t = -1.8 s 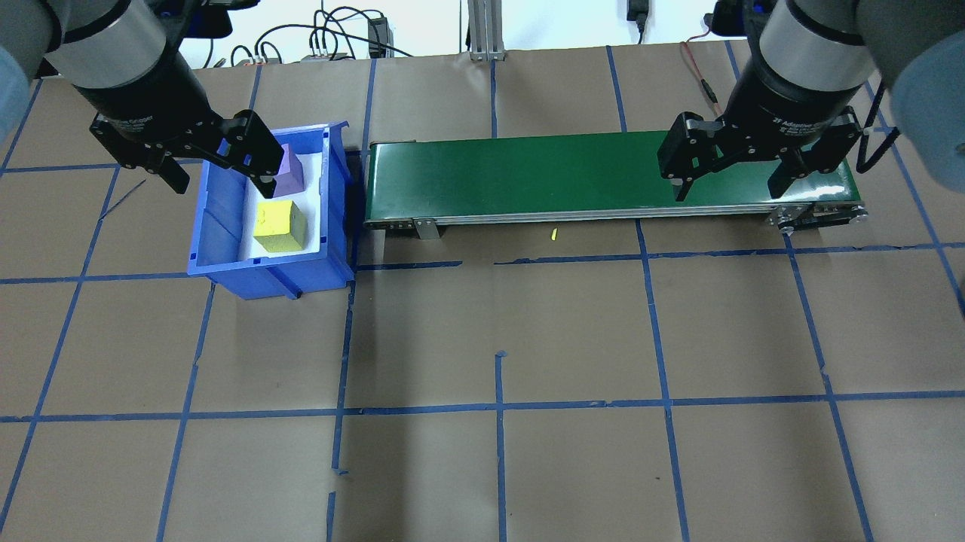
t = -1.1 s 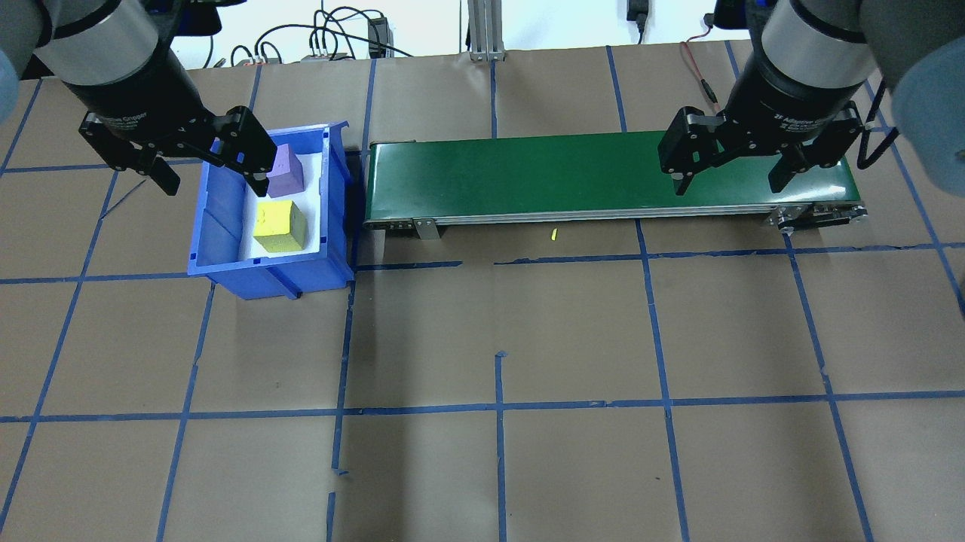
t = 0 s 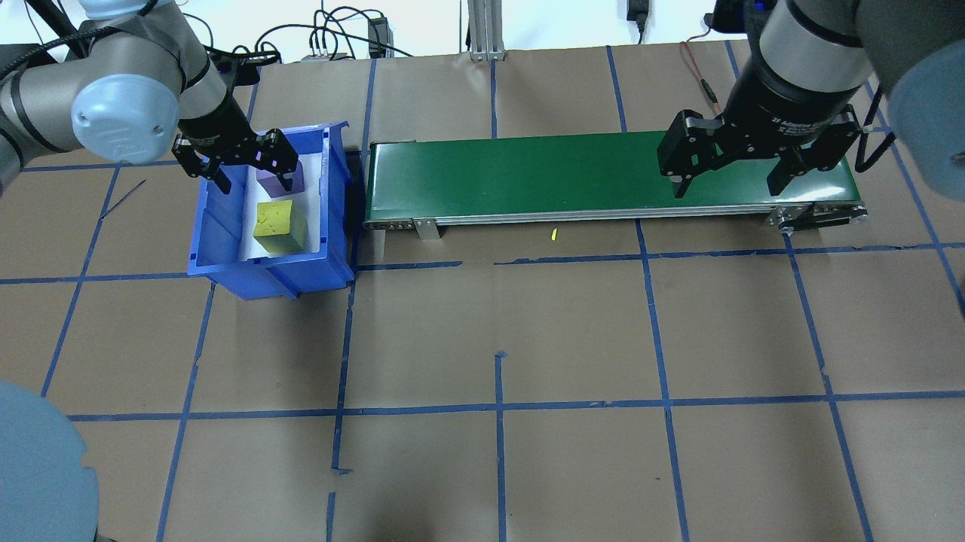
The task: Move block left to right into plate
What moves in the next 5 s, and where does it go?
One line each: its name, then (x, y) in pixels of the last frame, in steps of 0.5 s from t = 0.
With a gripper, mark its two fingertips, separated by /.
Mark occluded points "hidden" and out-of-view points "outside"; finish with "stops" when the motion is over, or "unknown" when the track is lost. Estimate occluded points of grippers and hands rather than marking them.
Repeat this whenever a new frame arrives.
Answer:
yellow block: (279, 226) (279, 226) (270, 213) (255, 186) (287, 147) (359, 141) (397, 159) (419, 165) (438, 164) (457, 163) (476, 163)
robot's left gripper: (231, 190)/(288, 187) (257, 213)/(302, 211) (274, 215)/(296, 215) (248, 175)/(273, 175) (264, 126)/(291, 126) (353, 128)/(381, 127) (374, 142)/(427, 139) (371, 146)/(426, 142) (293, 127)/(354, 122) (239, 143)/(293, 134) (254, 172)/(300, 163)
robot's right gripper: (679, 191)/(768, 189) (680, 191)/(769, 190) (680, 191)/(769, 190) (680, 191)/(768, 189) (679, 191)/(768, 189) (680, 191)/(768, 189) (679, 191)/(768, 189) (679, 191)/(768, 189) (679, 190)/(768, 189) (678, 190)/(767, 189) (669, 175)/(753, 173)

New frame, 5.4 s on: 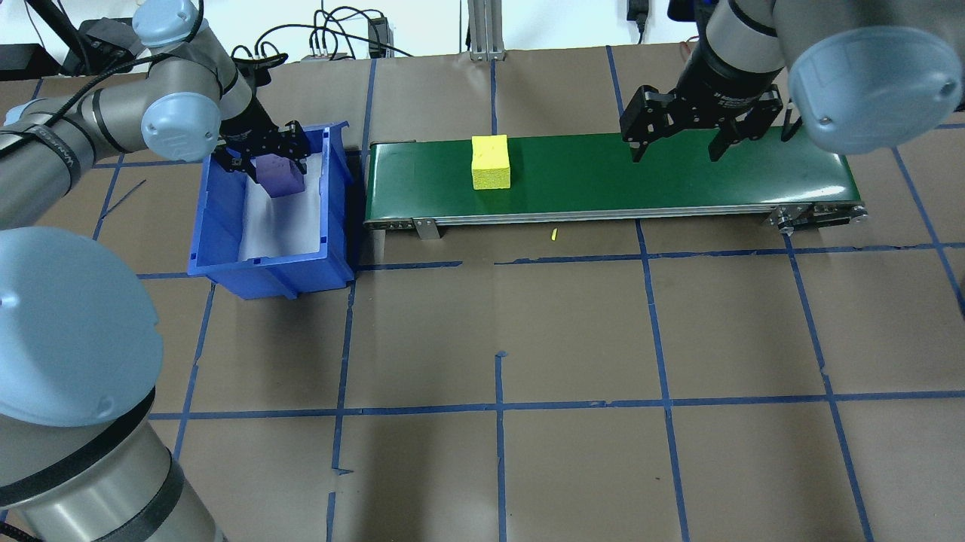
yellow block: (490, 163) (512, 161) (531, 161) (550, 160) (570, 160) (588, 160) (645, 150) (755, 141) (951, 196) hidden hidden
purple block: (280, 170) (281, 153) (315, 136) (386, 158) (404, 166) (403, 169) (403, 170) (413, 167) (432, 166) (452, 165) (472, 164)
robot's left gripper: (278, 178)/(290, 176) (273, 159)/(286, 156) (314, 140)/(331, 137) (386, 165)/(403, 164) (402, 171)/(418, 170) (398, 174)/(414, 173) (379, 173)/(427, 171) (366, 152)/(422, 150) (260, 146)/(332, 148) (193, 177)/(275, 183) (184, 188)/(264, 191)
robot's right gripper: (636, 156)/(709, 156) (592, 142)/(653, 153) (573, 133)/(628, 147) (562, 136)/(614, 152) (560, 140)/(611, 156) (564, 157)/(604, 170) (599, 175)/(604, 176) (759, 157)/(765, 156) outside outside outside

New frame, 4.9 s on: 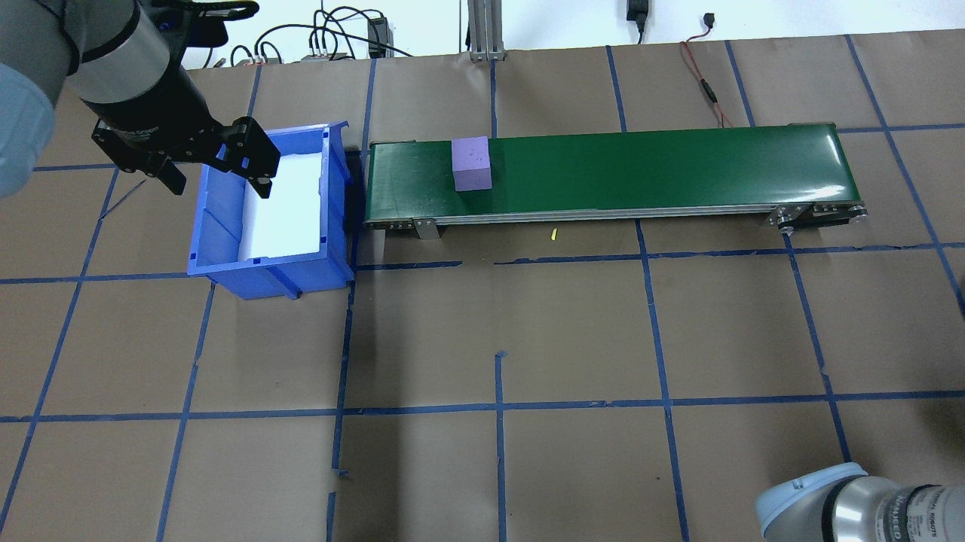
purple block: (470, 164) (491, 163) (511, 162) (532, 161) (552, 160) (572, 160) (591, 160) (611, 159) (629, 158) (644, 158) (706, 139)
robot's left gripper: (185, 188)/(265, 192) (183, 187)/(264, 190) (183, 183)/(264, 185) (164, 181)/(248, 181) (163, 182)/(247, 182) (166, 184)/(249, 184) stops
robot's right gripper: outside outside outside (885, 252)/(938, 241) (726, 209)/(781, 209) (654, 193)/(706, 203) (638, 175)/(688, 190) (639, 148)/(690, 165) (633, 142)/(683, 161) (622, 158)/(651, 169) (688, 172)/(696, 172)

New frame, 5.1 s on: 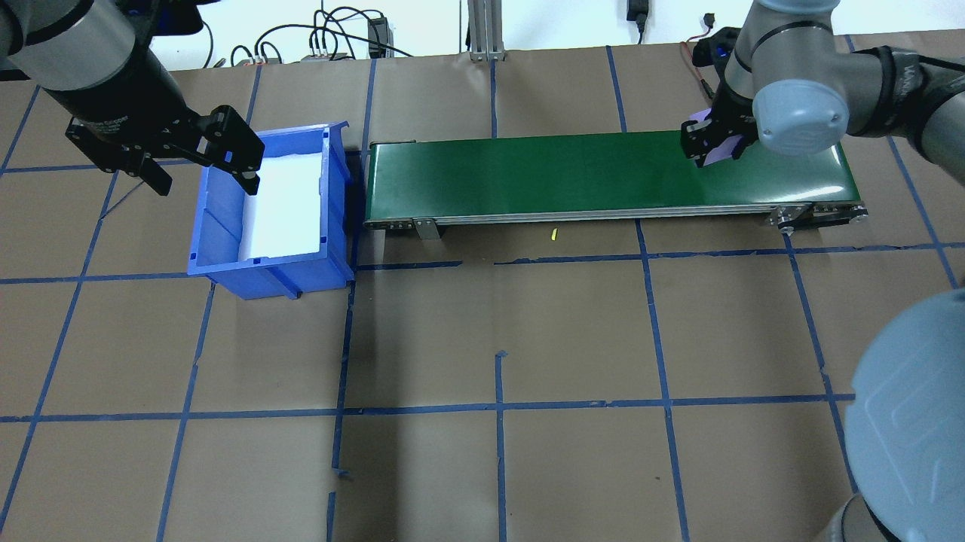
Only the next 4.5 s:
purple block: (718, 135) (861, 117) hidden hidden hidden hidden hidden hidden hidden hidden
robot's right gripper: (709, 164)/(717, 162) (929, 174)/(938, 169) outside outside outside outside (937, 219)/outside (777, 210)/(868, 216) (659, 234)/(746, 241) (695, 224)/(782, 225)

